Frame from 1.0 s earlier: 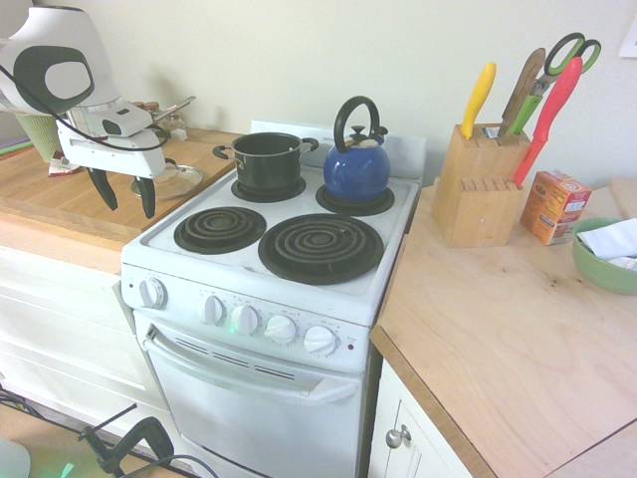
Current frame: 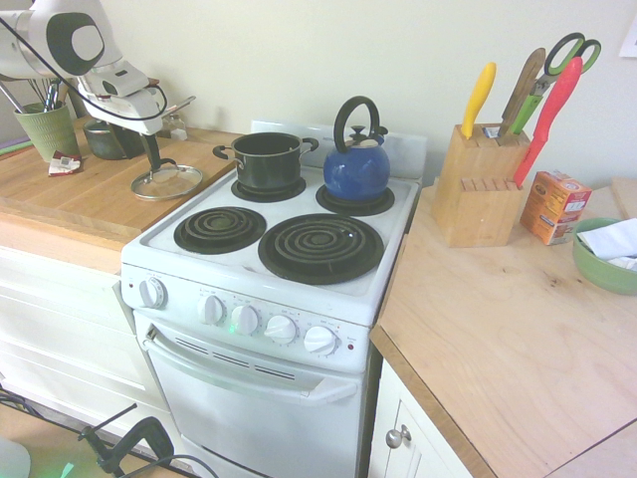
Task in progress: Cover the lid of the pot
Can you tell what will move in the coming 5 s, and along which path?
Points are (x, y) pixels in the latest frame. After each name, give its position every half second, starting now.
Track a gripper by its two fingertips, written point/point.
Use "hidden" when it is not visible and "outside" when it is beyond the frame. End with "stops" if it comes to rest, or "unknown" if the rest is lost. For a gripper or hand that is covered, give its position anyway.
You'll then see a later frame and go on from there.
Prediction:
glass pot lid: (167, 180) (167, 180) (167, 180) (168, 180) (169, 178) (171, 176) (193, 160) (226, 137) (259, 131) (268, 134) (270, 136)
gripper: (155, 165)/(133, 156) (179, 169)/(160, 160) (174, 173)/(157, 164) (174, 174)/(162, 167) (170, 171)/(165, 168) (171, 169)/(171, 169) (181, 137)/(181, 137) (227, 113)/(227, 113) (263, 121)/(263, 121) (276, 127)/(276, 127) (275, 128)/(275, 128)

